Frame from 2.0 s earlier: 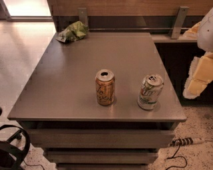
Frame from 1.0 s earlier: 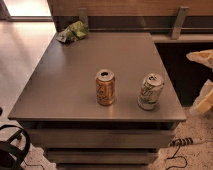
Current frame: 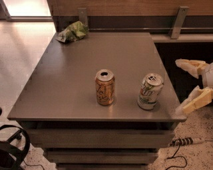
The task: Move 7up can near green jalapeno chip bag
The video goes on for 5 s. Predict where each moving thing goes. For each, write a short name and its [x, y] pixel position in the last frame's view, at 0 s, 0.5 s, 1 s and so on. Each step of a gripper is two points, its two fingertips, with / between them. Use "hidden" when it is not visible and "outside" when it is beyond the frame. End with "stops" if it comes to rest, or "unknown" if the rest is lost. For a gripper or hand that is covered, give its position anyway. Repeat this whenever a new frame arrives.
white and green 7up can: [150, 92] [150, 92] [150, 92] [150, 92] [150, 92] [150, 92] [150, 92] [150, 90] [149, 88] [150, 83] [156, 65]
robot gripper with yellow fingers: [176, 62]/[177, 112] [173, 67]/[171, 115] [169, 72]/[166, 119] [166, 72]/[161, 118] [165, 69]/[159, 116] [158, 66]/[154, 113] [153, 67]/[148, 107] [150, 72]/[146, 100] [147, 76]/[143, 94] [148, 71]/[144, 89] [154, 54]/[150, 69]

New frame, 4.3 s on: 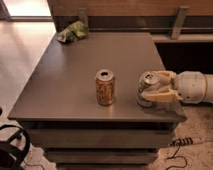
white and green 7up can: [148, 89] [154, 71] [157, 47] [150, 26] [129, 13] [115, 13] [107, 13] [100, 15] [95, 19] [91, 24] [90, 31]
robot gripper with yellow fingers: [146, 76]/[142, 95] [152, 59]/[148, 76] [155, 37]/[150, 50] [148, 16]/[143, 26] [126, 4]/[121, 13] [112, 4]/[108, 12] [103, 5]/[99, 12] [97, 7]/[92, 14] [92, 11]/[87, 18] [88, 16]/[84, 24] [86, 22]/[82, 30]

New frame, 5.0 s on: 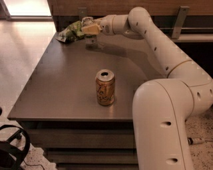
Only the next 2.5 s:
white and green 7up can: [90, 31] [88, 34] [87, 35] stops
robot gripper with yellow fingers: [86, 22]/[82, 30] [84, 26]/[80, 33] [83, 27]/[79, 34] [83, 27]/[78, 34] [82, 26]/[76, 36] [81, 25]/[75, 38]

